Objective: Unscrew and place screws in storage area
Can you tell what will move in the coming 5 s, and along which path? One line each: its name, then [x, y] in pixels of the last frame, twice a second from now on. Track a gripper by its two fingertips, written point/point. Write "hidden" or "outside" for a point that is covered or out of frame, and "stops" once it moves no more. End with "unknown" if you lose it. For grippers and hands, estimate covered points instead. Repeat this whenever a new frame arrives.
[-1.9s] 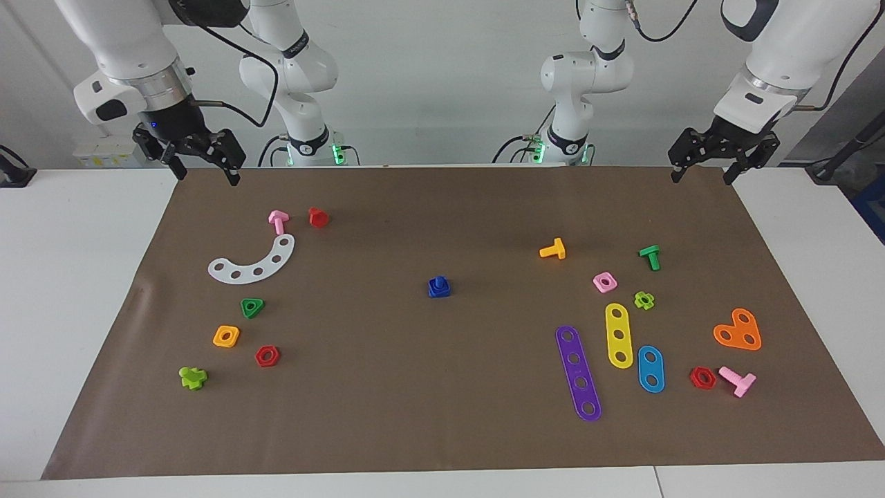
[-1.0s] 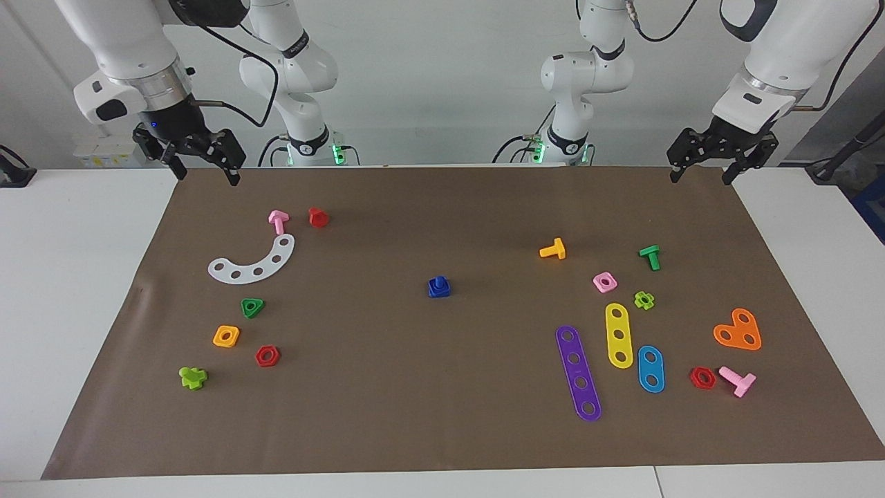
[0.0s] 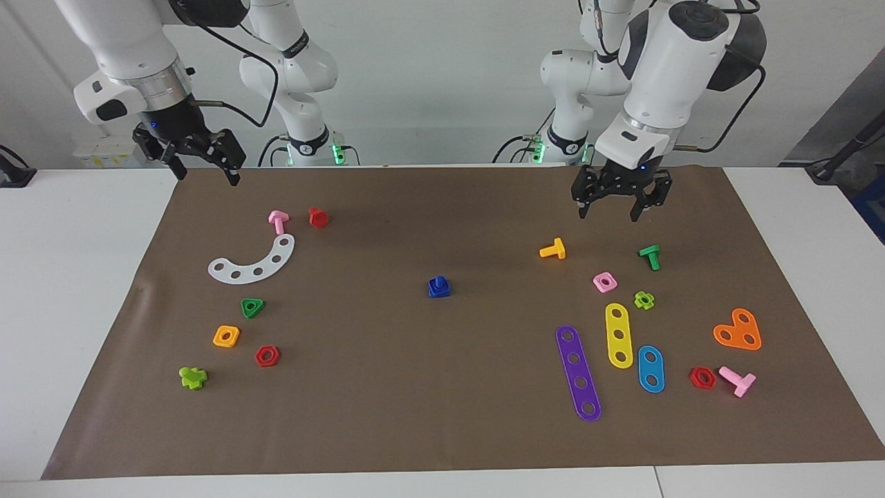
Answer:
blue square nut: [438, 285] [438, 285] [438, 285] [438, 285] [438, 285] [438, 285] [438, 285] [440, 285] [440, 285] [446, 281] [480, 274]
robot's left gripper: [585, 215]/[632, 218] [518, 256]/[562, 257] [467, 274]/[507, 272] [432, 284]/[470, 281] [427, 288]/[461, 285] [426, 286]/[457, 284] [426, 287]/[456, 285] [430, 288]/[450, 287] [430, 288]/[448, 287] [431, 279]/[450, 277] [464, 271]/[483, 269]

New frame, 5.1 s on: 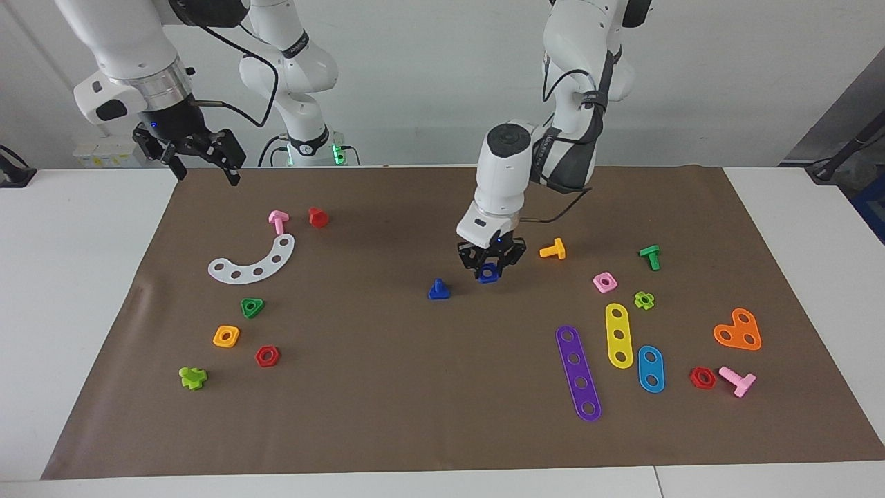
blue square nut: [488, 273] [539, 295] [571, 296] stops
robot's left gripper: [478, 276]/[497, 274] [532, 298]/[551, 298] [564, 298]/[583, 298] [557, 291]/[595, 292] [602, 254]/[646, 256] [671, 198]/[723, 200] [689, 177]/[741, 179] stops
robot's right gripper: [183, 176]/[233, 182] [185, 176]/[235, 181] [209, 174]/[261, 177] [298, 197]/[347, 199] [383, 245]/[427, 246] [412, 268]/[452, 267] [421, 279]/[458, 277] [426, 286]/[453, 284] stops

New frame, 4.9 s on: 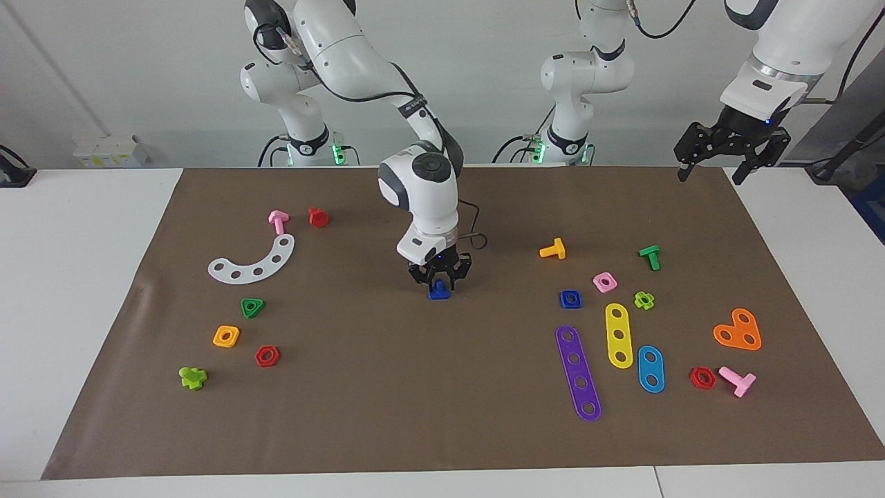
blue triangle-head screw: [438, 290] [441, 290] [436, 292] [395, 295] [353, 298] [310, 306] [288, 309] stops
robot's right gripper: [432, 291]/[451, 289] [433, 290]/[446, 289] [436, 290]/[443, 290] [408, 286]/[416, 286] [309, 304]/[319, 303] [276, 305]/[284, 304] [285, 307]/[293, 306] [285, 306]/[298, 305] [257, 299]/[298, 298] [203, 247]/[249, 251] [160, 179]/[209, 185]

